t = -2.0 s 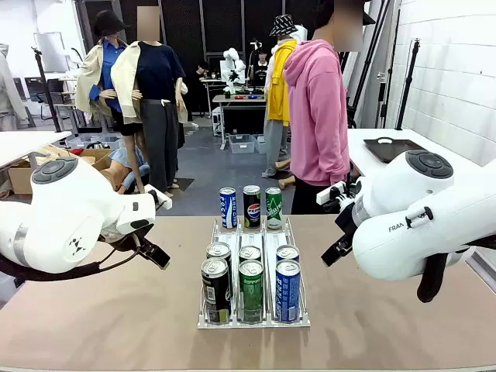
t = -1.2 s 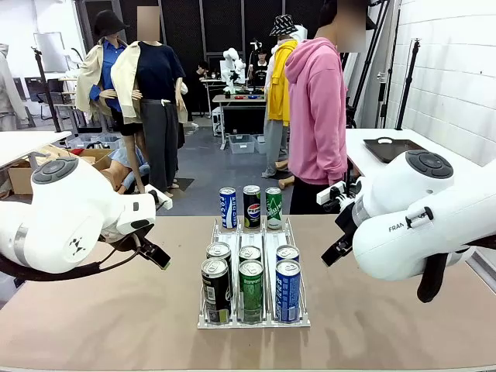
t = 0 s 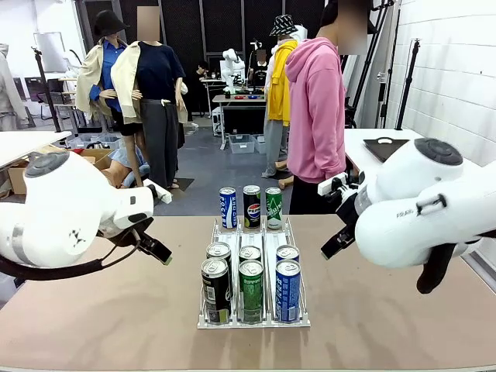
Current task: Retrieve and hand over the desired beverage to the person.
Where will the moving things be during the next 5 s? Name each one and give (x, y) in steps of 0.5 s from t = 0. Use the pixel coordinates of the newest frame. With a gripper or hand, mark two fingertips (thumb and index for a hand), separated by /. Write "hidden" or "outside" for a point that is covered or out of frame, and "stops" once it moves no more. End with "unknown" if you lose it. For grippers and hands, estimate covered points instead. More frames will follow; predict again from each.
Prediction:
dark brown serving tray: (399, 150) (399, 150) (399, 150) (400, 150) (392, 143) (373, 132) (328, 139) (282, 147) (260, 161) (254, 173) (251, 178)
hand on the left: outside outside (372, 146)/(368, 157) (406, 150)/(408, 160) (399, 139)/(402, 151) (366, 121)/(370, 140) (303, 127)/(296, 146) (246, 133)/(236, 152) (222, 149)/(211, 164) (216, 163)/(205, 177) (212, 168)/(202, 183)
hand on the right: outside outside outside outside outside (377, 98)/(380, 119) (353, 108)/(354, 129) (326, 118)/(327, 142) (302, 138)/(312, 160) (299, 150)/(305, 171) (298, 158)/(302, 177)
robot's left gripper: (167, 261)/(143, 247) (133, 246)/(113, 235) (103, 225)/(93, 220) (70, 213)/(75, 214) (37, 211)/(48, 223) (5, 221)/(20, 230) (2, 228)/(18, 235) stops
robot's right gripper: (349, 239)/(325, 255) (370, 223)/(349, 234) (389, 200)/(380, 205) (423, 191)/(431, 193) (461, 190)/(479, 194) (484, 190)/outside (483, 194)/outside (484, 194)/outside (479, 200)/outside (477, 202)/outside (478, 202)/outside

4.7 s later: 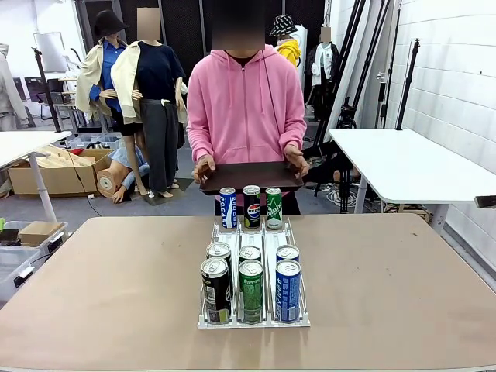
dark brown serving tray: (251, 177) (251, 178) (251, 179) (252, 184) (255, 186) stops
blue and white Pocari Sweat can: (228, 208) (228, 208) (228, 208) (228, 208) (228, 208) (227, 200) (225, 173) (224, 143) (223, 132) (223, 133) (223, 139)
hand on the left: (213, 168)/(203, 183) (212, 169)/(202, 183) (211, 169)/(200, 182) (222, 180)/(204, 193) (230, 190)/(213, 204) (234, 190)/(219, 205) (228, 165)/(217, 179) (219, 137)/(216, 150) (215, 126)/(215, 139) (215, 127)/(215, 140) (217, 133)/(216, 146)
hand on the right: (298, 154)/(302, 175) (298, 161)/(302, 178) (297, 167)/(301, 181) (297, 176)/(301, 188) (300, 178)/(304, 190) (303, 178)/(305, 190) stops

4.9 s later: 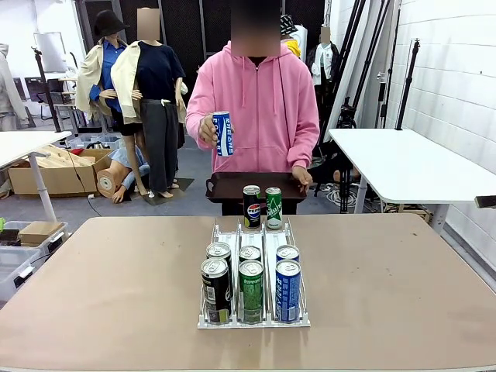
blue and white Pocari Sweat can: (222, 133) (224, 162) (226, 191) (228, 207) stops
hand on the left: (215, 128)/(215, 141) (225, 155)/(217, 168) (236, 181)/(218, 195) (235, 196)/(220, 211) (226, 191)/(211, 206) (212, 181)/(197, 195) (212, 177)/(201, 189) (212, 174)/(201, 186) (208, 173)/(203, 184) stops
robot's right gripper: (478, 202)/outside (478, 202)/outside (478, 202)/outside (478, 202)/outside (478, 202)/outside (478, 202)/outside (458, 195)/(473, 166) (411, 187)/(409, 157) (387, 204)/(373, 179) (361, 218)/(338, 196) (337, 228)/(306, 211)

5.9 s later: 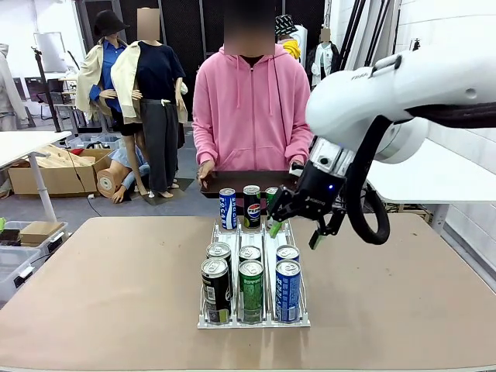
blue Pocari Sweat can: (288, 291) (288, 291) (288, 291) (288, 291) (288, 291) (288, 291) (288, 291) (288, 291) (288, 290) (295, 283) (304, 274)
blue Pocari Sweat can: (288, 274) (288, 274) (288, 274) (288, 274) (288, 274) (288, 274) (288, 274) (288, 274) (288, 274) (288, 281) (288, 289)
robot's right gripper: (310, 247)/(273, 235) (304, 264)/(265, 256) (308, 272)/(269, 268) (312, 274)/(272, 272) (310, 276)/(271, 276) (308, 276)/(269, 276) (302, 277)/(272, 278) (299, 278)/(276, 279) (299, 278)/(276, 278) (301, 277)/(277, 278) (313, 259)/(287, 262)

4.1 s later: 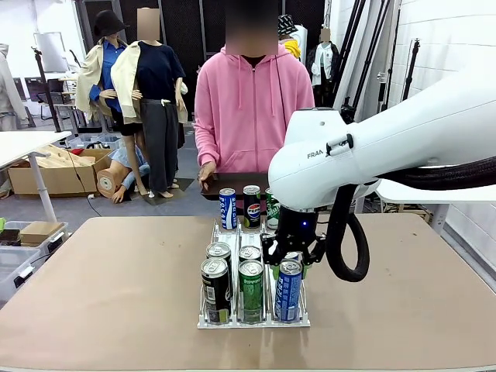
dark brown serving tray: (253, 186) (253, 186) (253, 186) (254, 186) (254, 185) (254, 185) (254, 185) (255, 184) (255, 184) (256, 172) (254, 166)
blue Pocari Sweat can: (288, 290) (297, 281) (306, 273) (332, 250) (361, 236) (393, 233) (425, 231) (444, 231) stops
blue Pocari Sweat can: (288, 274) (288, 282) (288, 291) stops
hand on the left: (206, 176)/(205, 188) (206, 176)/(206, 188) (206, 176)/(206, 188) (206, 176)/(206, 188) (206, 176)/(206, 187) (207, 176)/(206, 187) (207, 175)/(206, 187) (207, 175)/(207, 186) (208, 173)/(207, 185) (209, 162)/(207, 174) (203, 155)/(198, 169)
hand on the right: outside outside outside outside (303, 177)/(303, 188) (303, 177)/(303, 188) (304, 177)/(304, 188) (304, 177)/(304, 188) (305, 176)/(305, 187) (306, 162)/(308, 176) (309, 151)/(313, 169)
robot's right gripper: (299, 278)/(276, 278) (303, 275)/(279, 276) (318, 256)/(291, 259) (340, 229)/(312, 233) (385, 218)/(357, 223) (444, 221)/(418, 226) (461, 212)/(437, 215) stops

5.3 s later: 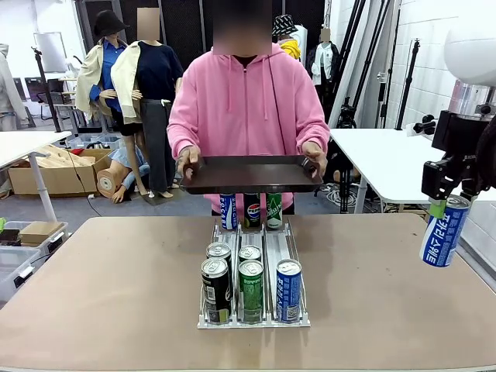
dark brown serving tray: (252, 174) (250, 188) (252, 206) (252, 209) stops
blue Pocari Sweat can: (444, 231) (444, 231) (444, 231) (440, 221) (418, 190) (376, 169) (338, 165) (300, 161) (289, 164) (287, 174) (285, 182)
hand on the left: (194, 161)/(187, 177) (182, 171)/(174, 191) (174, 189)/(169, 211) (173, 193)/(169, 216) (170, 194)/(168, 216) (167, 196)/(170, 215) stops
hand on the right: (313, 154)/(318, 176) (322, 164)/(329, 189) (327, 178)/(336, 207) (328, 180)/(337, 209) (329, 182)/(336, 210) (336, 195)/(336, 215) stops
robot's right gripper: (461, 213)/(437, 216) (461, 213)/(437, 216) (461, 213)/(437, 216) (457, 202)/(433, 206) (432, 167)/(409, 172) (388, 148)/(367, 153) (348, 147)/(328, 153) (312, 144)/(292, 149) (298, 147)/(279, 151) (296, 158)/(278, 162) (295, 167)/(277, 170)

